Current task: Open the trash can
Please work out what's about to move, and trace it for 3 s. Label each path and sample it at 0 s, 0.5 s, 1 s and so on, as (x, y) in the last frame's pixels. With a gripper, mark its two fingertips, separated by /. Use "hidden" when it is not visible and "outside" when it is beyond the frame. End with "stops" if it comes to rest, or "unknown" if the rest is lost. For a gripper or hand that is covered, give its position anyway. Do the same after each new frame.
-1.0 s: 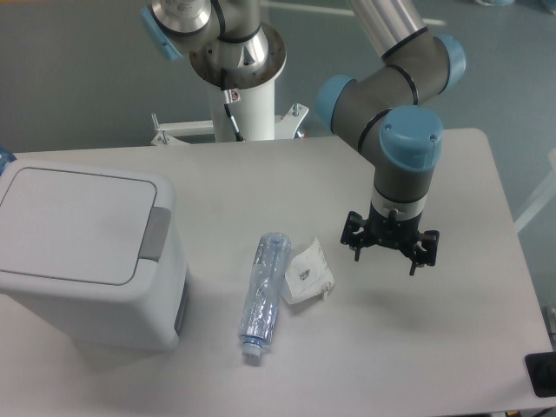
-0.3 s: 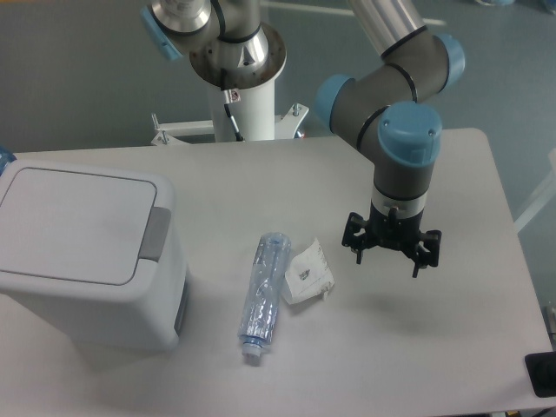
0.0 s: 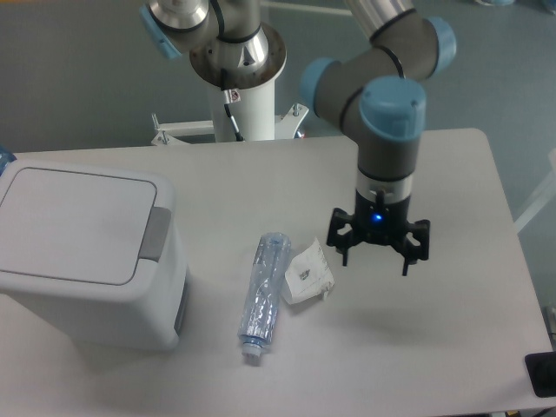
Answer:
white trash can lid: (74, 226) (74, 226) (74, 226) (74, 226) (59, 220) (9, 198) (9, 198)
gripper: (410, 269)/(356, 261) (357, 261)/(296, 259) (290, 254)/(223, 249) (231, 254)/(165, 244) (230, 249)/(167, 240) (230, 249)/(165, 240) (347, 244)/(283, 245)

